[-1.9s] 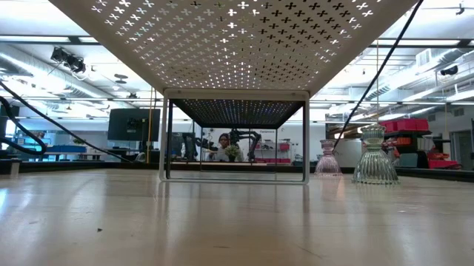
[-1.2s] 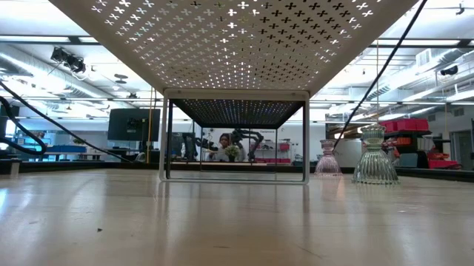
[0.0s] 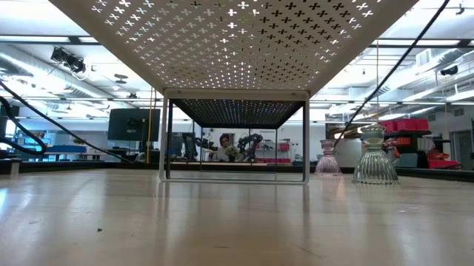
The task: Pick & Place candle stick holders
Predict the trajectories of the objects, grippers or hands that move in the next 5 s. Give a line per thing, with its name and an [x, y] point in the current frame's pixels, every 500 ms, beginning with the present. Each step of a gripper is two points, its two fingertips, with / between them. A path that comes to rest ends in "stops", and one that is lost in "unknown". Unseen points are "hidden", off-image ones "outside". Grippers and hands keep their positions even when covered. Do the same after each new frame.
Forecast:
pink ribbed glass candlestick holder: hidden hidden hidden hidden [472, 203] [472, 203] [472, 203] [472, 202] [471, 200] [471, 198] [471, 194]
robot's right gripper: outside outside outside outside/[473, 13] outside outside outside outside outside outside outside

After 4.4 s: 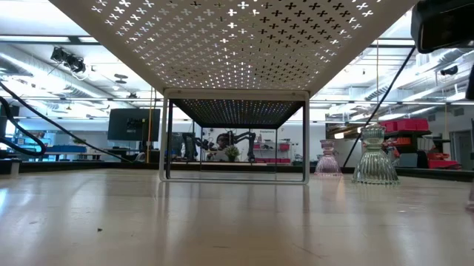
pink ribbed glass candlestick holder: [471, 199] [471, 194] [470, 190] [455, 101] [428, 23] hidden hidden hidden hidden hidden hidden

